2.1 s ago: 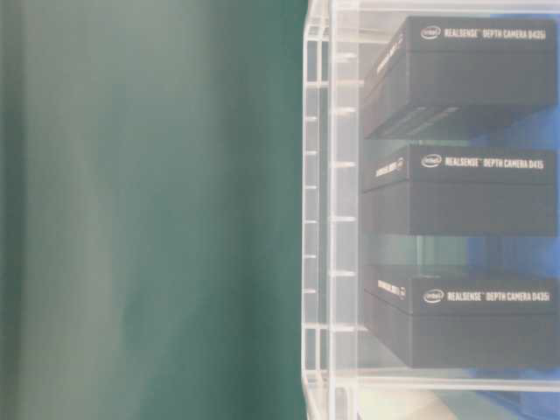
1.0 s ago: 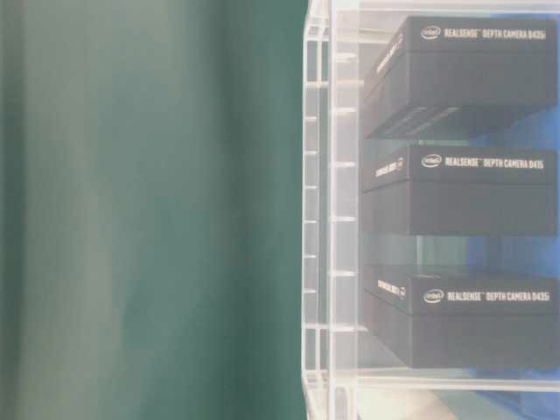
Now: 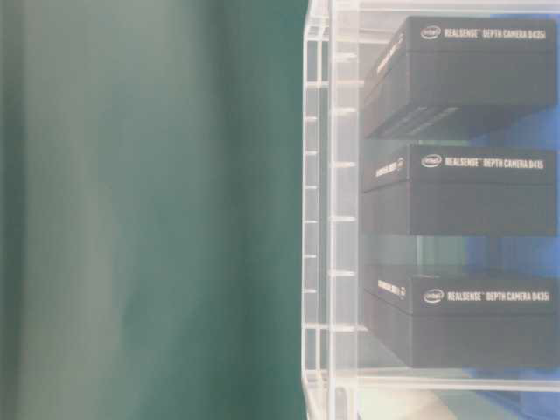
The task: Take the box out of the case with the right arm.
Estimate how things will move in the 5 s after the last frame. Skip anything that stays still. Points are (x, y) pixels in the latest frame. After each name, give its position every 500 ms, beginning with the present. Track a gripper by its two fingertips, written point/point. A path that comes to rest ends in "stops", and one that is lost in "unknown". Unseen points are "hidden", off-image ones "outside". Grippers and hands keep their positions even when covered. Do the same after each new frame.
robot's right gripper: outside outside outside outside outside outside outside outside outside (223, 95)/outside (224, 240)/(237, 139)

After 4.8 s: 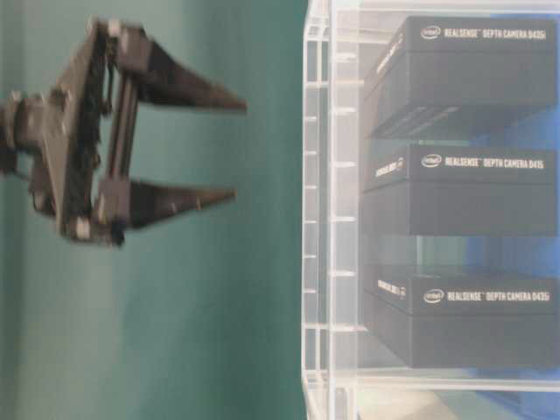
robot's right gripper: (227, 198)/(236, 98) (221, 248)/(235, 148) (225, 247)/(238, 146) (225, 247)/(238, 146) (226, 246)/(238, 146) (246, 250)/(255, 150) (294, 247)/(298, 148) (365, 250)/(368, 152) (409, 252)/(409, 153) (428, 245)/(428, 143) (430, 234)/(432, 162)

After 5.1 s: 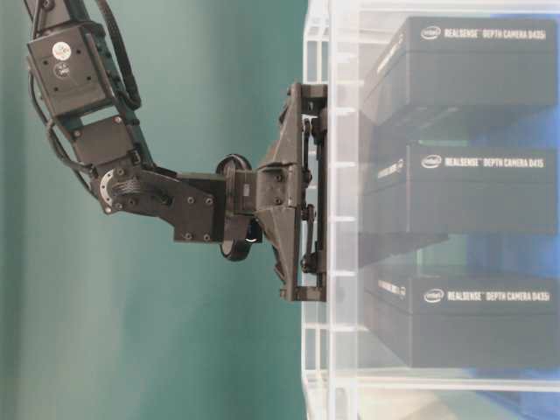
black RealSense D415 box: (463, 190) (414, 187) (285, 186) (222, 184) (215, 182) (216, 182) (217, 181) (217, 181) (209, 171) (188, 142) (168, 113)
robot's right gripper: (430, 235)/(432, 163) (389, 229)/(388, 156) (258, 227)/(258, 154) (199, 224)/(201, 150) (198, 224)/(200, 150) (198, 224)/(200, 150) (199, 224)/(200, 150) (199, 224)/(200, 150) (190, 228)/(192, 150) (169, 230)/(171, 127) (136, 203)/(143, 60)

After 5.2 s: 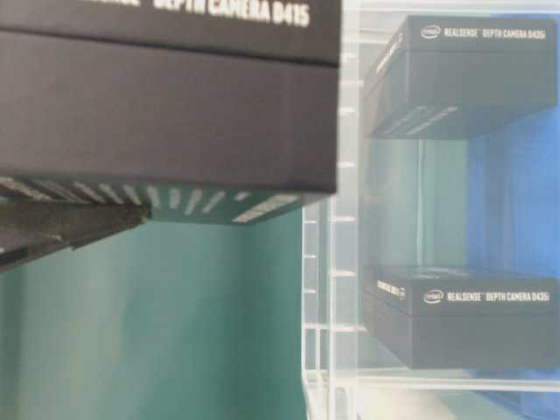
black RealSense D415 box: (159, 101) (254, 114) (446, 119) (509, 126) (512, 133) (521, 143) (535, 153) stops
robot's right gripper: (135, 202)/(142, 58) (212, 219)/(219, 75) (483, 213)/(490, 64) outside outside outside outside (344, 189)/(351, 4) (343, 171)/outside outside outside

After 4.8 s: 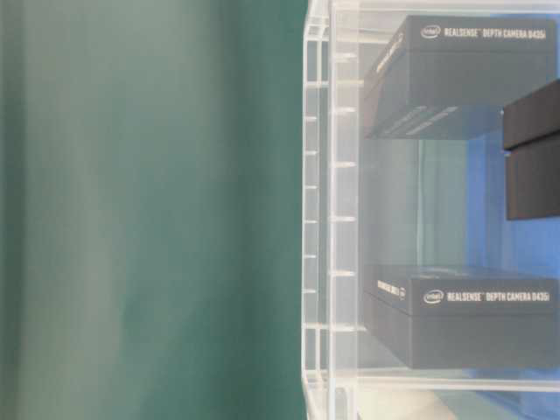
robot's right gripper: outside outside outside outside outside outside (230, 181)/(240, 87) (246, 332)/(264, 235) (259, 358)/(280, 257) (289, 371)/(308, 265) (288, 368)/(306, 263)

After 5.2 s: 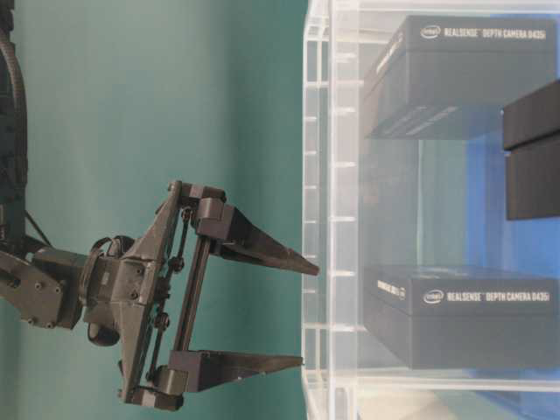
robot's right gripper: (287, 368)/(306, 263) (287, 368)/(306, 263) (286, 368)/(305, 263) (287, 368)/(305, 263) (306, 361)/(322, 256) (363, 355)/(373, 251) (392, 363)/(404, 260) (412, 365)/(423, 262) (415, 353)/(424, 273) (415, 354)/(425, 274) (404, 329)/(409, 253)

